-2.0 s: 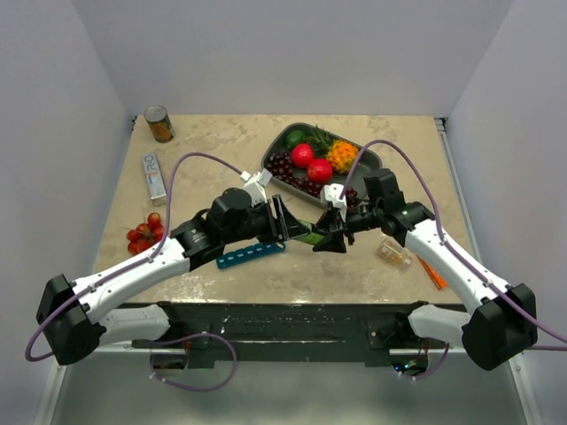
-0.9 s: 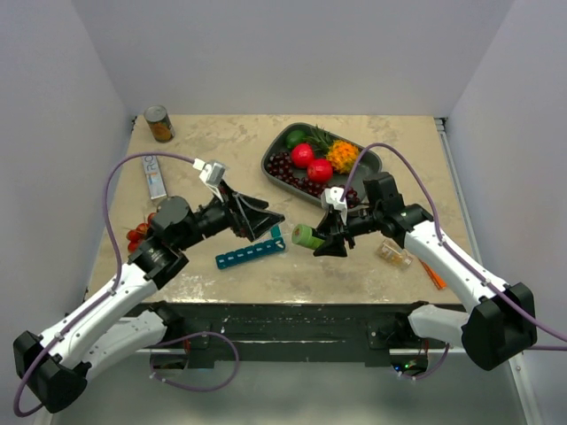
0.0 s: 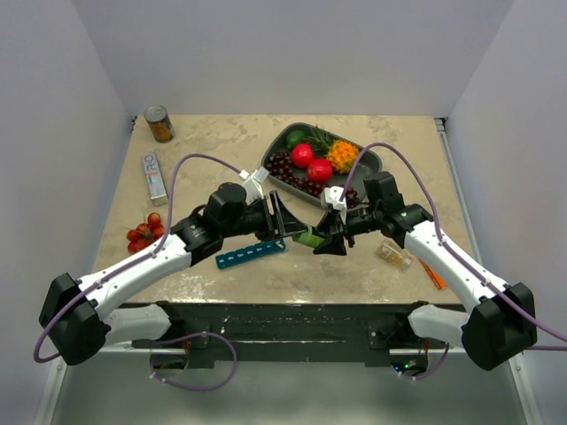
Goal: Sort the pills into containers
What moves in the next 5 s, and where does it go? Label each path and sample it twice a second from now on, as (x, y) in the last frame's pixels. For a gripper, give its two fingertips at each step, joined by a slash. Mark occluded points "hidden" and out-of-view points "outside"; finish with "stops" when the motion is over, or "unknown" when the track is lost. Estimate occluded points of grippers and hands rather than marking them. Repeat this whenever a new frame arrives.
robot's left gripper: (296, 232)/(307, 228) (300, 233)/(307, 236) (295, 219)/(301, 246) (278, 215)/(295, 222) (291, 234)/(308, 232) (299, 238)/(307, 246) (300, 218)/(307, 250) (274, 205)/(290, 219) (285, 223)/(301, 219) (293, 227)/(313, 220) (295, 233)/(311, 229)

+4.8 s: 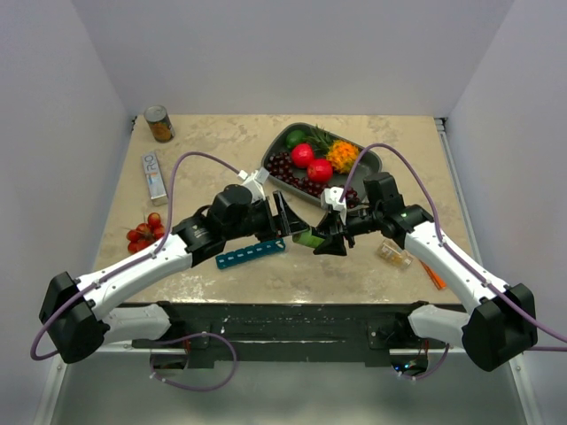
green pill bottle: (308, 236) (310, 236) (310, 236) (310, 236) (296, 230) (264, 215) (232, 200) (210, 189) (200, 184) (198, 181) (198, 181)
robot's left gripper: (291, 231)/(309, 227) (299, 232)/(310, 233) (305, 223)/(309, 245) (293, 213)/(303, 241) (303, 219)/(312, 242) (308, 223)/(315, 237) (238, 191)/(253, 196) (196, 177)/(212, 176) (188, 173)/(204, 172) (187, 169)/(202, 167) (180, 161)/(205, 158)
robot's right gripper: (314, 250)/(313, 233) (314, 250)/(313, 233) (315, 251)/(314, 234) (314, 251)/(313, 234) (314, 251)/(313, 234) (313, 251)/(312, 234) (317, 243)/(322, 212) (323, 235)/(332, 206) stops

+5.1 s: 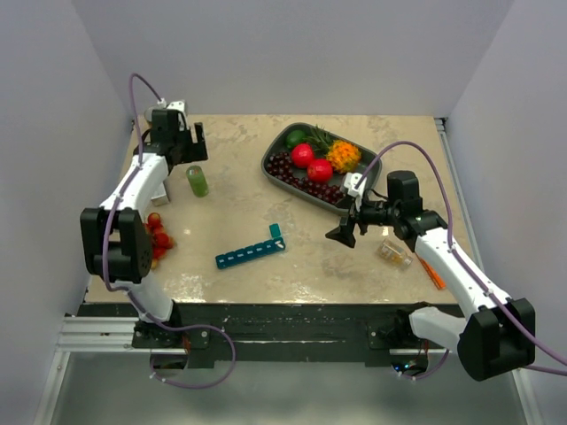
teal weekly pill organizer: (251, 252) (251, 252) (251, 252) (251, 252) (258, 255) (272, 259) (282, 261) stops
robot's left gripper: (178, 156)/(204, 153) (196, 166)/(223, 173) (248, 221)/(258, 249) (250, 234)/(255, 262) (249, 245)/(251, 258) (269, 252)/(269, 265) (282, 255)/(281, 268) (285, 254)/(284, 267) stops
robot's right gripper: (326, 234)/(335, 205) (326, 234)/(336, 206) (326, 234)/(333, 213) (326, 231)/(332, 216) (326, 228)/(331, 216) (323, 227)/(323, 227) (315, 238)/(315, 237) (314, 251)/(314, 250) (311, 255)/(311, 254) (317, 257)/(317, 256) (316, 257)/(316, 257)

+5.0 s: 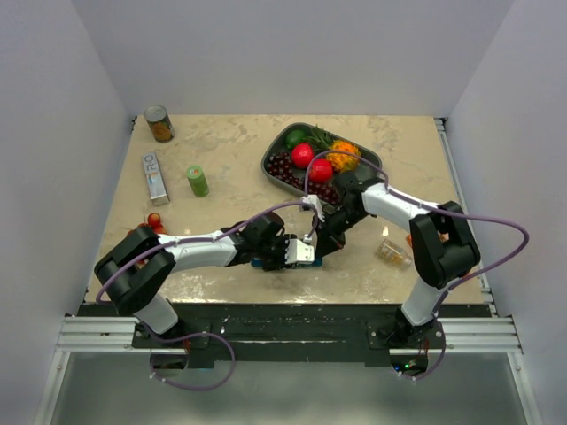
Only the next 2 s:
robot's left gripper: (286, 253)/(286, 266) (286, 252)/(286, 265) (285, 243)/(286, 267) (262, 191)/(282, 218) (229, 190)/(256, 210)
robot's right gripper: (316, 257)/(316, 256) (315, 258)/(316, 258) (324, 246)/(325, 235) (355, 195)/(382, 175) (382, 167)/(417, 155)

